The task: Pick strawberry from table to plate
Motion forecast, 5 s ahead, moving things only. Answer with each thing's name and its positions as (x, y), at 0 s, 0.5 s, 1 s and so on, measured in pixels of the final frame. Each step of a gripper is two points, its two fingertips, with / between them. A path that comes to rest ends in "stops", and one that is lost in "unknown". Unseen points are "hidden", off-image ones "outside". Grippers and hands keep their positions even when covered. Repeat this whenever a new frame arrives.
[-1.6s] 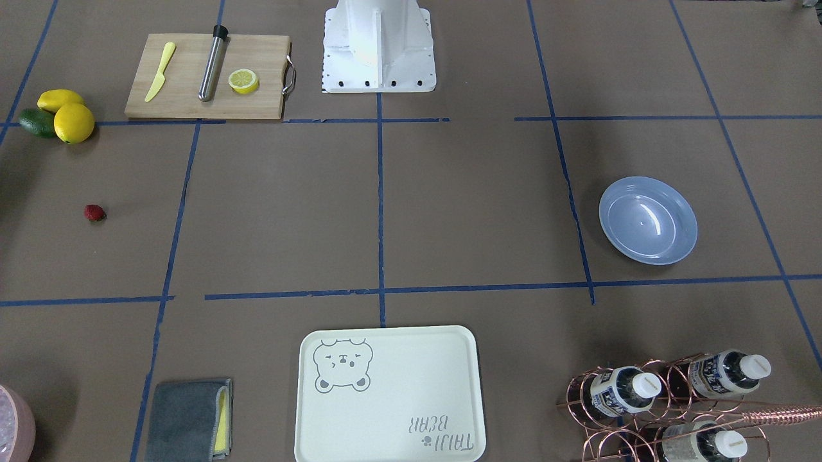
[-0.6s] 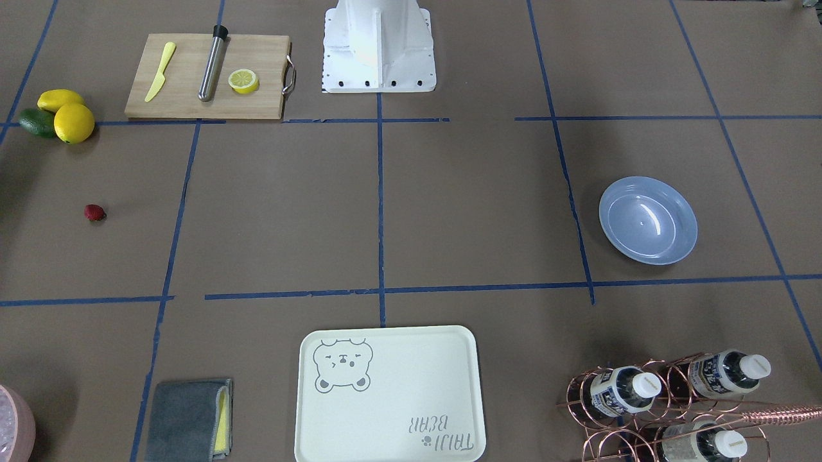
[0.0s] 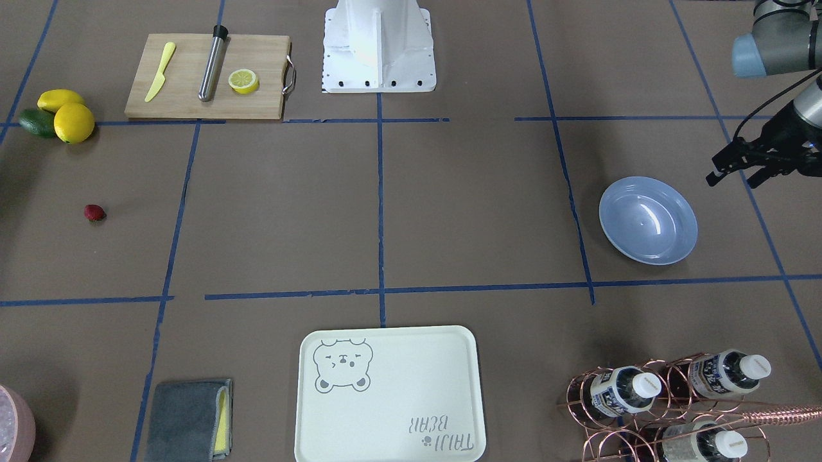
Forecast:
blue plate: (647, 221) (647, 221) (647, 221) (647, 221) (647, 221) (639, 220) (631, 219) (622, 218) (542, 214) (461, 209) (384, 205)
robot's left gripper: (748, 186)/(709, 183) (720, 196)/(683, 195) (711, 210)/(674, 210) (703, 218)/(674, 218) (700, 221)/(675, 221) (686, 220)/(683, 220) (701, 202)/(699, 202) (676, 210)/(674, 210) (530, 204)/(528, 204) (443, 191)/(441, 191) (430, 190)/(428, 190)

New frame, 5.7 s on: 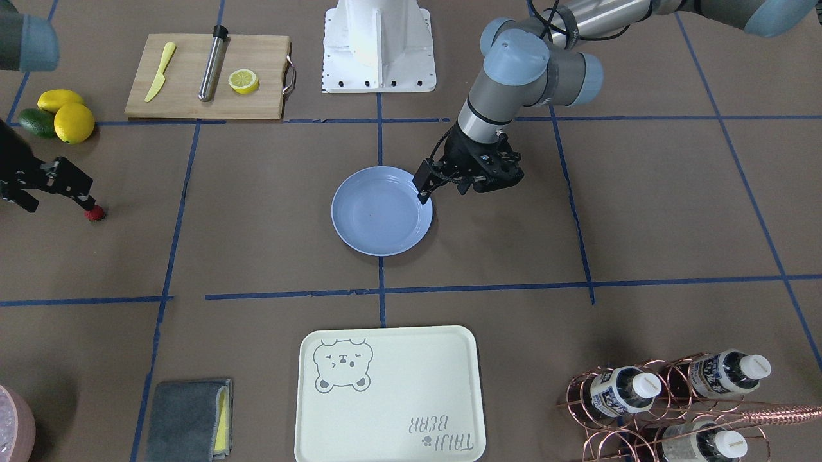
red strawberry: (94, 212) (94, 212) (94, 212) (94, 212) (97, 211) (115, 208) (133, 205) (199, 202) (265, 200) (327, 198) (373, 199)
robot's left gripper: (456, 193)/(424, 200) (491, 199)/(449, 206) (500, 198)/(458, 205) (517, 202)/(475, 209) (522, 204)/(480, 211) (529, 206)/(487, 214) (585, 211)/(537, 219) (676, 218)/(620, 220) (775, 219)/(713, 216) outside/(773, 221) outside/(778, 223)
robot's right gripper: (88, 206)/(35, 207) (101, 202)/(51, 202) (106, 209)/(58, 211) (112, 213)/(69, 215) (107, 213)/(76, 214) (104, 214)/(88, 215) (139, 206)/(123, 208) (203, 206)/(186, 209) (291, 193)/(274, 195) (360, 196)/(343, 197) (384, 204)/(369, 205)

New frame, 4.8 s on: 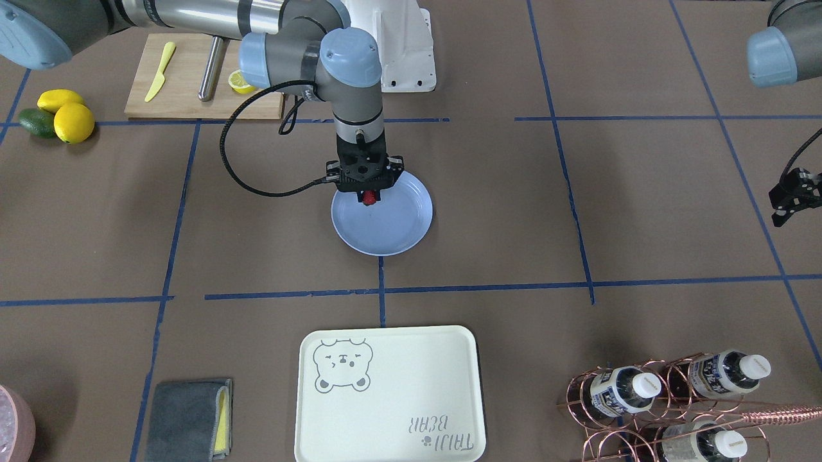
red strawberry: (369, 196) (382, 205) (388, 209) stops
robot's left gripper: outside/(778, 223) outside/(779, 223) outside/(781, 225) outside/(797, 225) outside/(816, 223) outside outside outside outside outside outside
robot's right gripper: (378, 201)/(362, 202) (393, 210)/(378, 211) (404, 211)/(373, 213) (397, 203)/(348, 204) (271, 190)/(210, 193) (82, 173)/(12, 184) outside outside outside outside outside

